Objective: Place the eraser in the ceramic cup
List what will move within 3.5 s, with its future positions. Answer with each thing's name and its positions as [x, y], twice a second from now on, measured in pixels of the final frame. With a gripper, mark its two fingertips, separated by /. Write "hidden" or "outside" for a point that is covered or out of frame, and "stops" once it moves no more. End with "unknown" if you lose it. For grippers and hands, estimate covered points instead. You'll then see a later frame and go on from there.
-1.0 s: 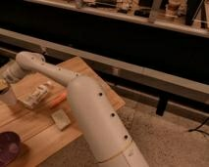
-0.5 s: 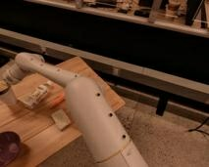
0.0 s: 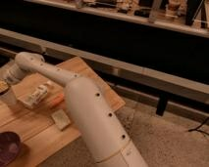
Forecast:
white ceramic cup: [7, 95] [7, 95] [10, 92] stops
robot's right gripper: outside/[4, 84] outside/[7, 81] outside/[6, 81] outside/[6, 81] outside/[7, 80] outside/[6, 78] outside/[2, 68] outside/[2, 66]

